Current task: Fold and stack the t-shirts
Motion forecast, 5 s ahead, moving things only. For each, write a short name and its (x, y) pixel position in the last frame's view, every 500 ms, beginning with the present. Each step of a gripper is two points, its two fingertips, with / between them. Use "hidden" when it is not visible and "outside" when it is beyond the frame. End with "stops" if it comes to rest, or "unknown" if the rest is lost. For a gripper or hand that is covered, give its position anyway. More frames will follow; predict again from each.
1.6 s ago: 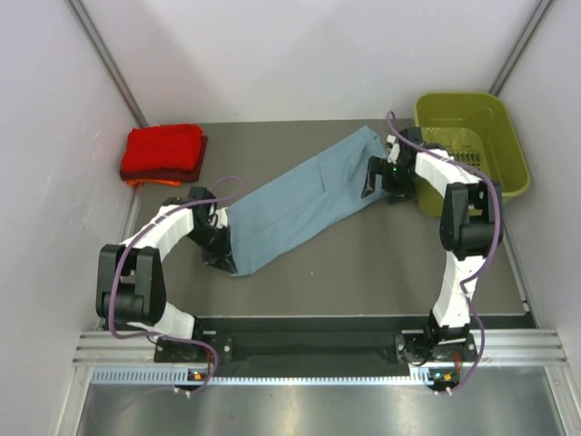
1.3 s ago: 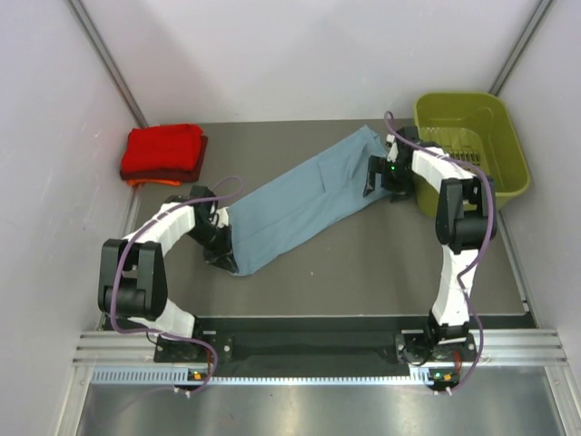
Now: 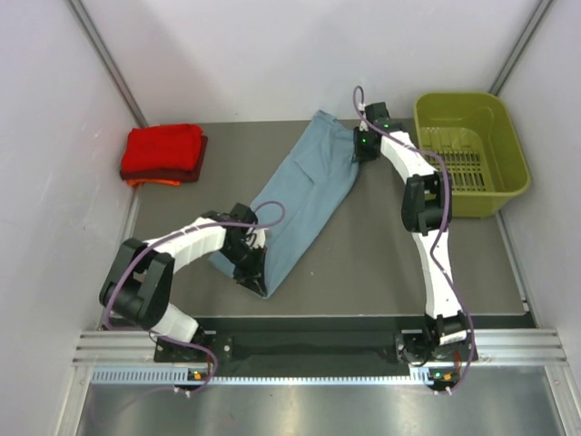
blue t-shirt: (292, 202) (296, 206) (301, 210) (308, 213) stops
green plastic basket: (470, 153) (470, 153) (470, 153) (470, 153) (478, 156) stops
robot's left gripper: (267, 296)/(267, 296) (298, 300)/(298, 300) (325, 302)/(325, 302) (346, 304)/(346, 304) (357, 299)/(363, 306) (316, 256)/(328, 267) (249, 275)/(263, 272) (253, 288)/(267, 280) (257, 289)/(270, 281) (260, 288)/(269, 282) (266, 289)/(269, 287)
robot's right gripper: (353, 161)/(357, 161) (341, 155)/(346, 155) (346, 141)/(349, 141) (349, 140)/(363, 141) (400, 121)/(422, 127) (392, 193)/(408, 203) (370, 260)/(382, 275) (351, 281)/(364, 294) (338, 289)/(352, 299) (335, 294)/(344, 299) (337, 295)/(340, 297)

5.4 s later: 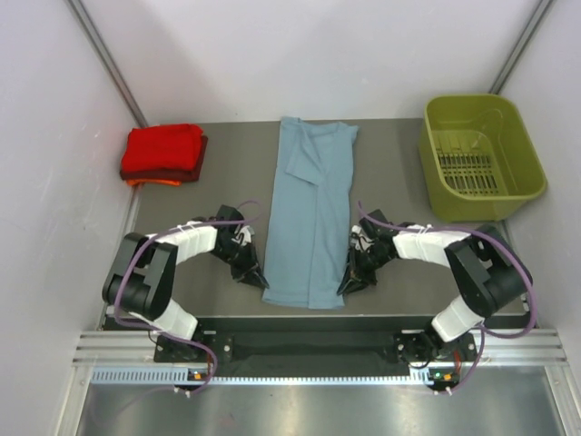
blue t-shirt: (311, 213) (313, 196) (314, 179) (314, 176) (313, 175) (313, 174) (313, 174) (314, 174) (313, 175) (310, 182) (306, 188)
robot's left gripper: (268, 287)/(268, 287) (278, 254)/(278, 254) (290, 196)/(290, 196) (285, 179)/(285, 179) (284, 180)/(284, 180) (273, 177)/(285, 174) (264, 220)/(279, 214) (274, 224)/(278, 222) (277, 226)/(277, 226) (277, 237)/(277, 237) (274, 242)/(274, 242)
robot's right gripper: (339, 293)/(339, 293) (351, 252)/(351, 252) (352, 196)/(352, 196) (349, 184)/(349, 184) (347, 175)/(347, 175) (340, 166)/(357, 169) (306, 184)/(320, 187) (305, 193)/(319, 196) (303, 197)/(317, 199) (303, 163)/(318, 163) (320, 192)/(335, 193)

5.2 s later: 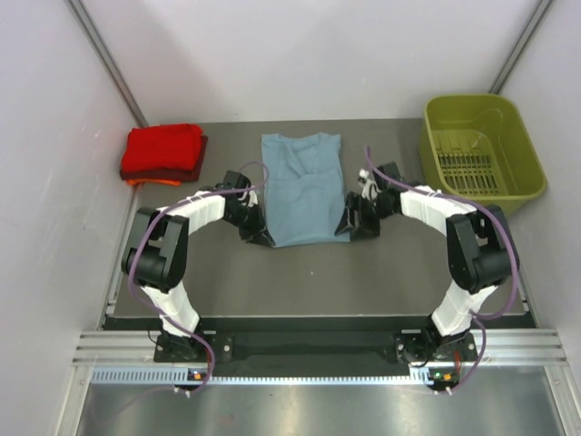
robot's left gripper: (274, 245)/(274, 245) (277, 243)/(277, 243) (277, 242)/(277, 242) (277, 243)/(277, 243) (274, 242)/(274, 242) (270, 238)/(270, 238) (271, 189)/(271, 189) (275, 169)/(275, 169) (273, 168)/(273, 168) (250, 159)/(265, 158) (252, 193)/(270, 187)
robot's right gripper: (336, 233)/(350, 238) (336, 235)/(351, 242) (337, 238)/(352, 245) (342, 239)/(346, 241) (350, 231)/(350, 231) (359, 239)/(359, 239) (352, 185)/(352, 185) (346, 159)/(346, 159) (340, 159)/(340, 159) (332, 151)/(347, 154) (330, 153)/(344, 158)

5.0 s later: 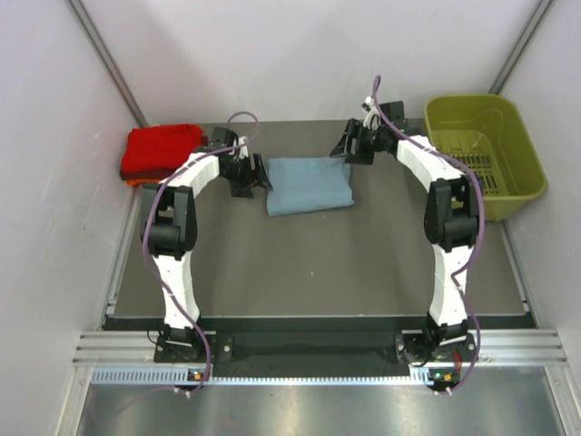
blue t-shirt: (310, 185) (310, 185) (310, 185) (307, 183) (281, 170) (229, 155) (210, 150) (191, 144) (173, 139) (165, 143) (159, 146)
robot's left gripper: (254, 196)/(271, 188) (261, 200)/(275, 188) (281, 195)/(291, 186) (289, 194)/(289, 194) (258, 169)/(258, 169) (209, 150)/(209, 150) (170, 144)/(170, 144) (158, 131)/(158, 131) (146, 129)/(146, 129) (137, 136)/(137, 136) (132, 146)/(132, 146)
robot's right gripper: (330, 156)/(344, 161) (323, 177)/(337, 182) (324, 181)/(338, 186) (324, 181)/(339, 185) (342, 163)/(359, 169) (344, 161)/(361, 168) (342, 167)/(359, 173) (338, 168)/(355, 174) (336, 168)/(354, 174) (334, 171)/(351, 176) (333, 171)/(350, 177)

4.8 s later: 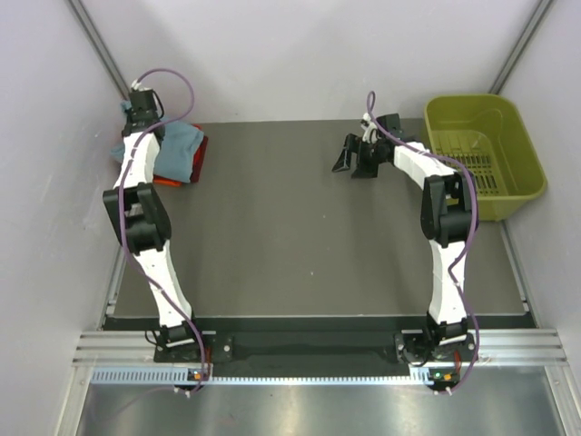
robot's left gripper: (130, 142)/(131, 142) (130, 143)/(130, 143) (128, 148)/(128, 148) (122, 138)/(136, 140) (179, 108)/(198, 113) (176, 142)/(194, 147) (183, 150)/(196, 154) (186, 145)/(186, 145) (183, 141)/(195, 145) (199, 89)/(233, 92) (204, 129)/(236, 129)
robot's right gripper: (333, 171)/(350, 177) (332, 173)/(350, 179) (330, 174)/(348, 179) (328, 175)/(346, 179) (328, 175)/(347, 179) (334, 171)/(353, 176) (336, 170)/(354, 175) (336, 170)/(354, 175) (336, 170)/(355, 175) (364, 131)/(393, 131) (387, 120)/(422, 118)

